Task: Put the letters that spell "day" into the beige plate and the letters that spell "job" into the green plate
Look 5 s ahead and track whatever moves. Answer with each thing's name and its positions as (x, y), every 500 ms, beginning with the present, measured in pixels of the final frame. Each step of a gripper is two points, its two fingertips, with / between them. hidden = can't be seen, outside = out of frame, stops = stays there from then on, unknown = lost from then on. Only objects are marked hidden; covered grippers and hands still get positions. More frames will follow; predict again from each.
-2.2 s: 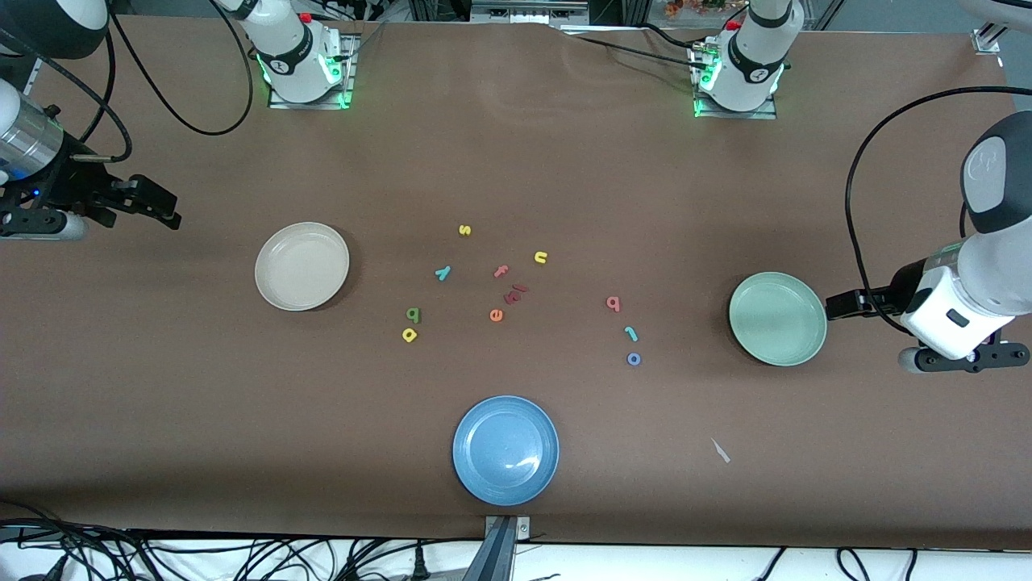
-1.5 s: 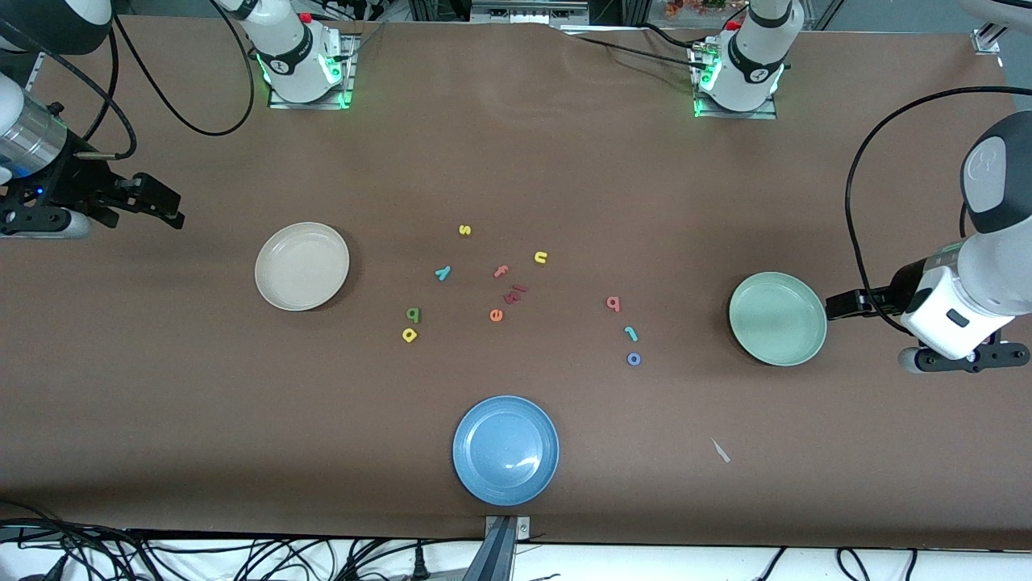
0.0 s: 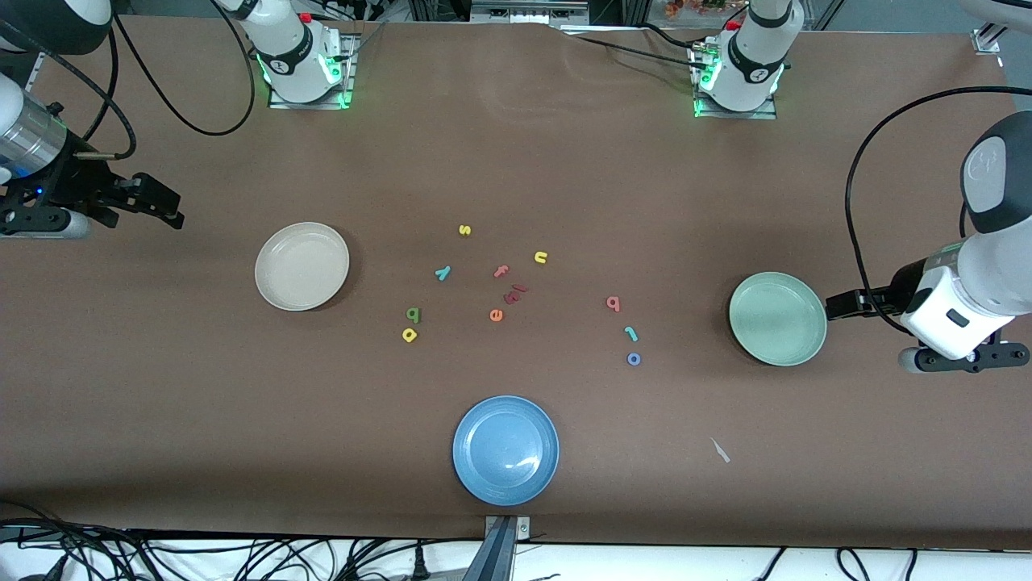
robot's left gripper: (830, 310)/(892, 305) (830, 310)/(891, 305) (830, 310)/(891, 305) (830, 310)/(891, 305) (830, 310)/(891, 305) (830, 310)/(891, 305) (830, 310)/(891, 305) (827, 310)/(889, 305) (825, 309)/(886, 304) (737, 297)/(791, 289) (681, 328)/(724, 305)
robot's right gripper: (119, 223)/(179, 224) (119, 223)/(179, 224) (119, 223)/(179, 224) (119, 223)/(179, 224) (119, 223)/(179, 224) (119, 223)/(179, 224) (119, 223)/(179, 224) (119, 223)/(179, 224) (119, 223)/(179, 224) (139, 224)/(199, 223) (188, 238)/(244, 234)

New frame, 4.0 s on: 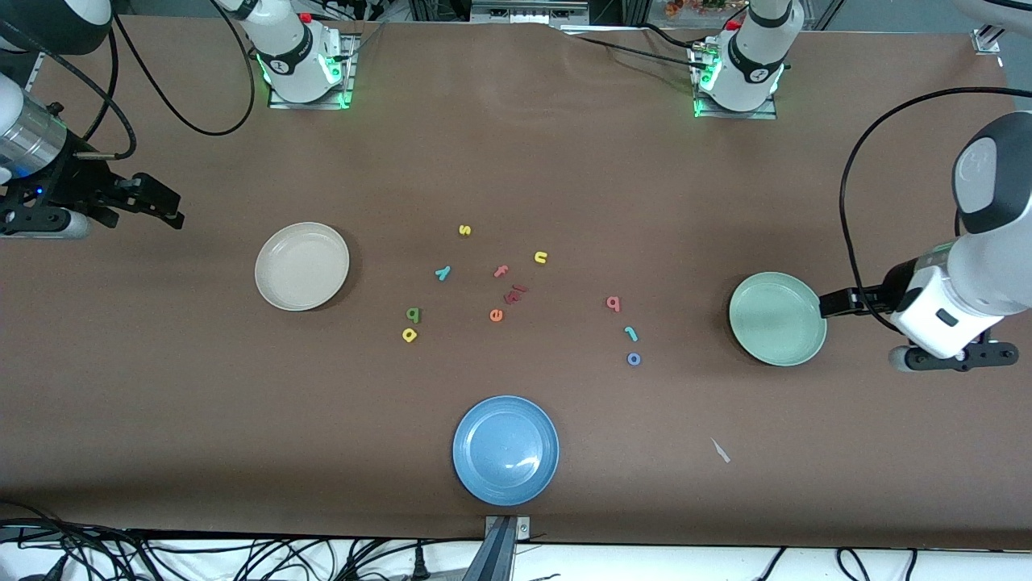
green letter: (413, 315) (413, 315) (413, 315) (413, 315) (413, 315) (413, 315) (413, 315) (413, 315) (375, 311) (314, 305) hidden
teal letter j: (630, 334) (630, 334) (630, 334) (630, 334) (630, 334) hidden hidden hidden hidden (780, 313) hidden
robot's left gripper: (823, 308)/(884, 303) (732, 297)/(785, 288) (676, 332)/(718, 308) (636, 347)/(670, 321) (628, 341)/(648, 324) (627, 337)/(639, 327) (633, 330)/(636, 328) (734, 313)/(737, 312) (800, 309)/(803, 308) (793, 318)/(818, 311) (718, 332)/(760, 317)
robot's right gripper: (119, 223)/(179, 224) (143, 224)/(202, 223) (192, 240)/(248, 236) (279, 268)/(330, 268) (362, 297)/(403, 298) (388, 306)/(415, 307) (396, 314)/(420, 314) (407, 312)/(418, 312) (385, 312)/(397, 312) (294, 296)/(308, 294) (282, 255)/(294, 253)

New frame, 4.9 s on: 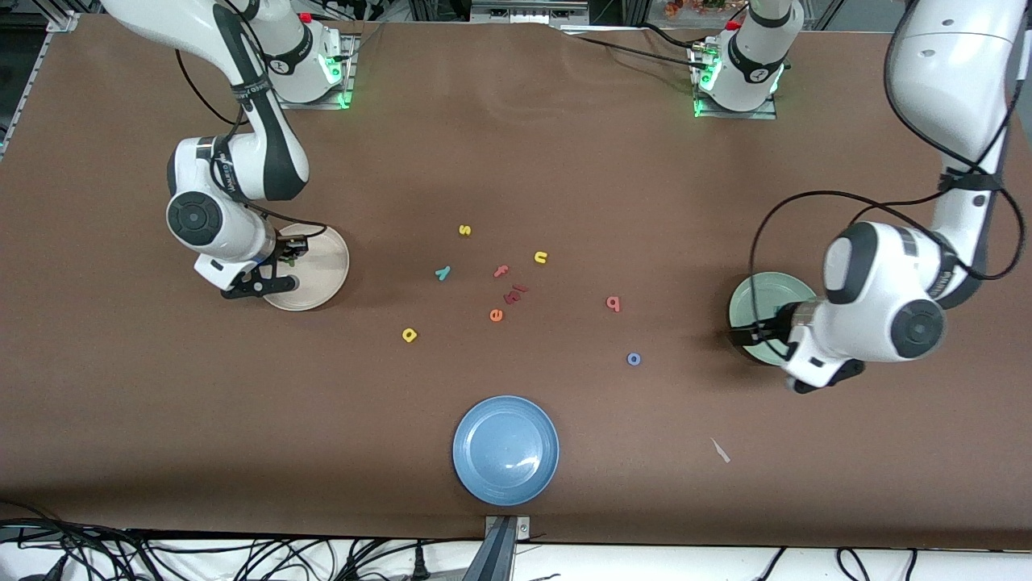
blue letter o: (634, 358) hidden hidden hidden hidden hidden hidden hidden hidden hidden (761, 305)
robot's left gripper: (735, 328)/(777, 314) (640, 348)/(680, 335) (629, 366)/(667, 353) (620, 357)/(652, 351) (625, 357)/(651, 352) (631, 357)/(649, 354) (638, 358)/(649, 356) (717, 339)/(730, 336) (785, 305)/(797, 303) (763, 301)/(784, 298) (692, 306)/(737, 300)
robot's right gripper: (280, 257)/(293, 256) (281, 257)/(302, 254) (279, 275)/(323, 265) (315, 302)/(361, 284) (374, 338)/(406, 323) (390, 339)/(414, 327) (395, 342)/(419, 330) (407, 337)/(418, 331) (368, 337)/(380, 332) (307, 285)/(319, 281) (301, 249)/(313, 246)

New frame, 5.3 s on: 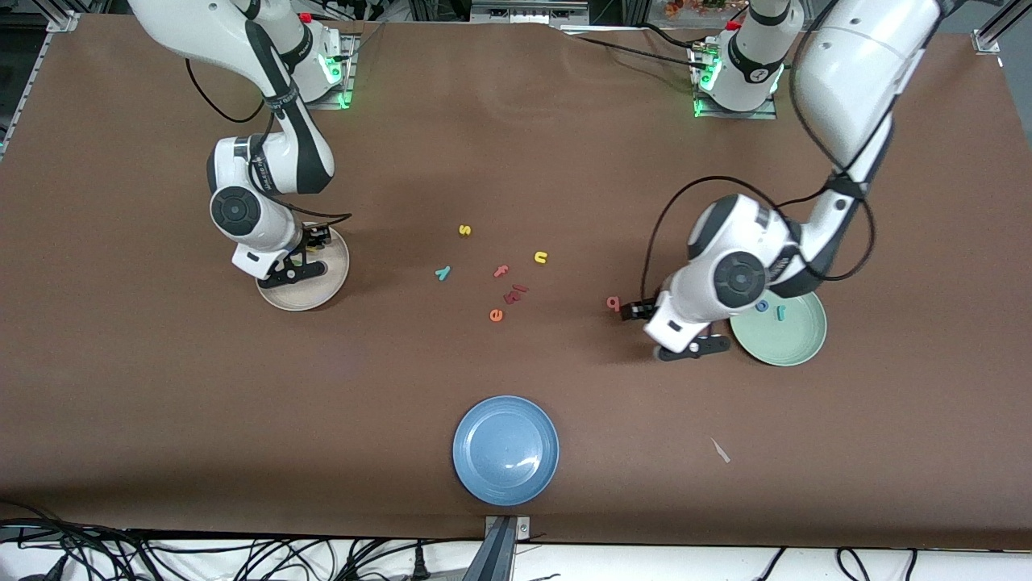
teal letter y: (442, 273) hidden hidden hidden hidden hidden hidden hidden hidden (319, 268) (319, 268)
pink-red letter b: (613, 303) hidden hidden hidden hidden (745, 286) (771, 279) hidden (756, 297) stops
robot's left gripper: (630, 311)/(672, 303) (600, 308)/(639, 301) (601, 305)/(627, 300) (609, 305)/(620, 303) (651, 309)/(662, 306) (761, 282)/(773, 281) (761, 273)/(772, 272) (753, 280)/(777, 279) (771, 307)/(818, 304) (835, 306)/(894, 301) (844, 297)/(906, 293)
robot's right gripper: (296, 251)/(319, 245) (319, 249)/(359, 249) (383, 247)/(415, 263) (427, 266)/(451, 282) (435, 272)/(452, 283) (436, 280)/(445, 285) (355, 277)/(366, 282) (308, 269)/(320, 272) (300, 266)/(331, 274) (276, 255)/(324, 266) (221, 233)/(279, 239)

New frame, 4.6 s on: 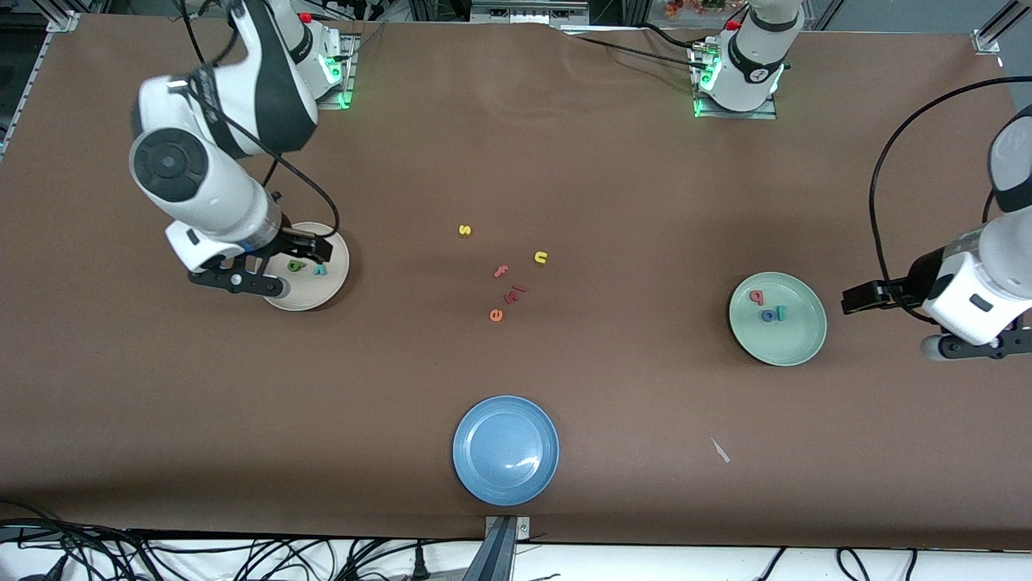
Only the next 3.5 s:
robot's right gripper: (266, 249)/(318, 258) (208, 236)/(267, 243) (132, 258)/(192, 262) (108, 220)/(168, 223) stops

